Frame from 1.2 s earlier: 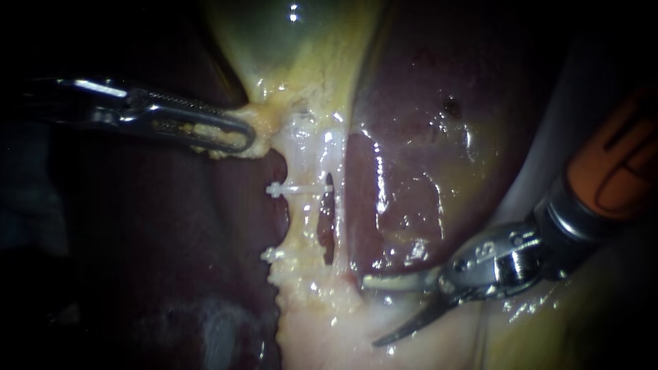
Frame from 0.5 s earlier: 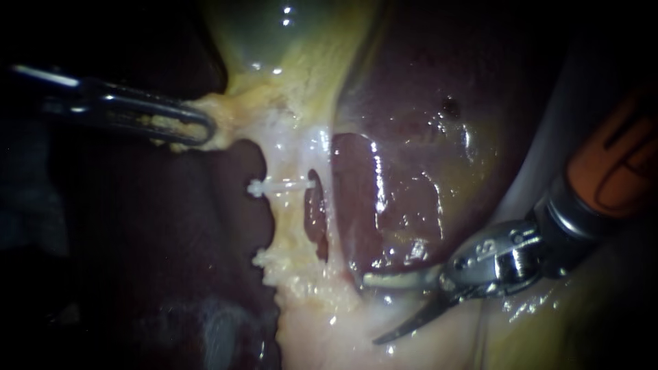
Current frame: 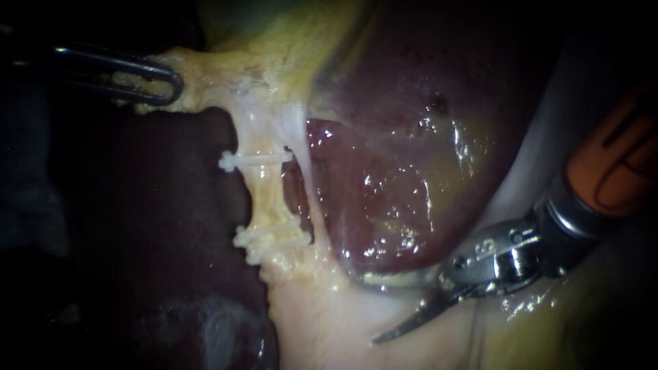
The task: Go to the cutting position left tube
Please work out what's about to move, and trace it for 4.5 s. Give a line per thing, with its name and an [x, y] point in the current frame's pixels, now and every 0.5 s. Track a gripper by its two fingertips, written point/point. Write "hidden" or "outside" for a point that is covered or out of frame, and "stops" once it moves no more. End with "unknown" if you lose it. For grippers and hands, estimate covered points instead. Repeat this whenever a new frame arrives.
left gripper: [182, 85]/[177, 96] [185, 90]/[180, 99] [187, 92]/[181, 101] [187, 94]/[182, 103] [188, 94]/[183, 103] [189, 96]/[184, 105] [191, 97]/[185, 106] stops
right gripper: [363, 277]/[373, 342] [341, 259]/[345, 320] [324, 228]/[323, 284] [308, 194]/[303, 246] [299, 189]/[293, 239] [290, 182]/[285, 228] [270, 184]/[262, 227] [246, 190]/[234, 233] [225, 186]/[217, 230] [212, 196]/[203, 239]

